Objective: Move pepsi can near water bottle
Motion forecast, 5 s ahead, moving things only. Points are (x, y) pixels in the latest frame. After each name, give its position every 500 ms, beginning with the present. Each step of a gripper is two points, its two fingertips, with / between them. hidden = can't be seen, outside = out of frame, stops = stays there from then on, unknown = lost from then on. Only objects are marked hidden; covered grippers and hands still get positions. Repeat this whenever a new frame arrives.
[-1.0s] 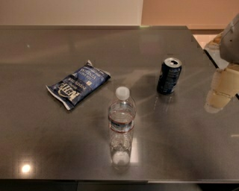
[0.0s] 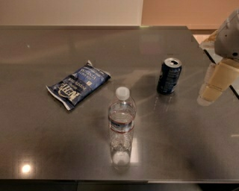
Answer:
blue pepsi can: (169, 76) (169, 76) (169, 76) (169, 76) (168, 75) (168, 75) (167, 75) (165, 80) (159, 94) (152, 107) (148, 115)
robot gripper: (203, 103)/(201, 46) (196, 91)/(198, 42) (190, 86)/(194, 43) (183, 84)/(187, 47) (176, 82)/(179, 54) (169, 80)/(170, 60) (166, 80)/(168, 62) (164, 85)/(166, 67) (159, 99)/(161, 78) (151, 114)/(150, 90) (148, 123)/(145, 96)

